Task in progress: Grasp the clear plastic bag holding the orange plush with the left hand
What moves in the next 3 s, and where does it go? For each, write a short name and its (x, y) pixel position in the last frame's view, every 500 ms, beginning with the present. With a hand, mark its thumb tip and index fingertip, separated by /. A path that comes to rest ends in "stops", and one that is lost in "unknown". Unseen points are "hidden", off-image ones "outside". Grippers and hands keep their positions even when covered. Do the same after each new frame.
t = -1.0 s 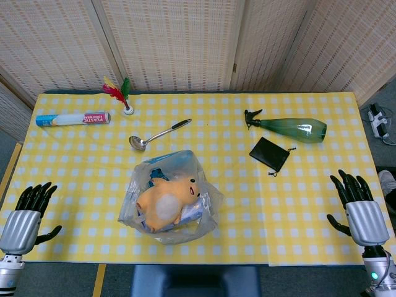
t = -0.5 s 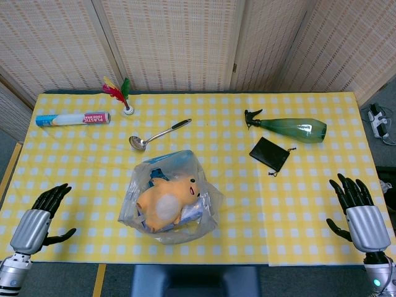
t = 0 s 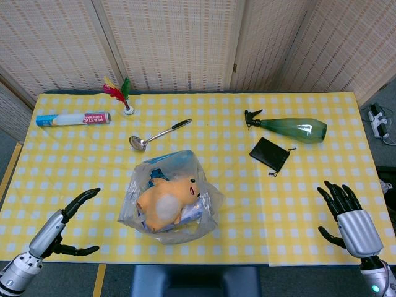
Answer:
clear plastic bag with orange plush: (170, 197) (171, 197) (174, 199) (176, 199) (178, 198) (183, 199) (181, 197)
left robot hand: (99, 247)/(100, 189) (132, 246)/(143, 195) (153, 249)/(170, 197) (174, 255)/(200, 204) (197, 268)/(230, 219) (216, 270)/(251, 224) (227, 233)/(236, 215)
right robot hand: (319, 228)/(318, 188) (322, 228)/(322, 188) (323, 230)/(324, 190) (324, 230)/(325, 189) (329, 230)/(331, 188) (333, 228)/(336, 186) (333, 227)/(337, 186)

